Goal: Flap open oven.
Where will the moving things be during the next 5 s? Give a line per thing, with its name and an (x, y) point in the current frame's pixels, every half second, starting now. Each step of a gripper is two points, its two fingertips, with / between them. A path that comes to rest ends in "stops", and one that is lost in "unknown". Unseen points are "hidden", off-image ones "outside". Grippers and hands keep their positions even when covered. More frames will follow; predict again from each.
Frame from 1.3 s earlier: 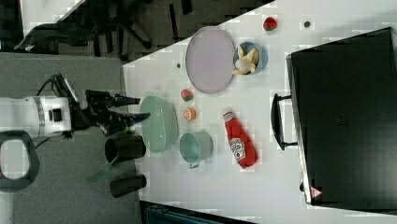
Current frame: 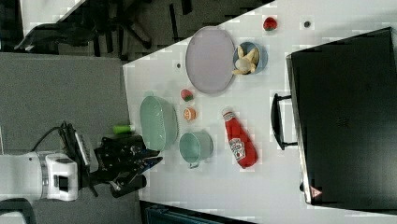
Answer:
oven door with black handle: (293, 120) (293, 120) (293, 120) (293, 120) (293, 120) (293, 120) (291, 120) (286, 119) (282, 119) stops
black robot gripper: (159, 152)/(163, 158) (200, 144)/(204, 146) (241, 136)/(245, 134) (268, 132)/(272, 128) (286, 130)/(290, 127) (292, 128)/(296, 126) (287, 127)/(290, 125) (277, 125)/(281, 124) (267, 123)/(271, 122) (249, 120)/(253, 121) (227, 117)/(231, 119)

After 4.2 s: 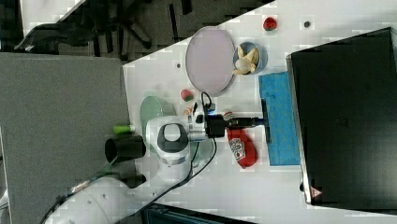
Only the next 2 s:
black robot gripper: (264, 123)/(268, 122) (242, 119)/(246, 120) (220, 116)/(224, 118) (196, 115)/(199, 119) (158, 134)/(161, 140)

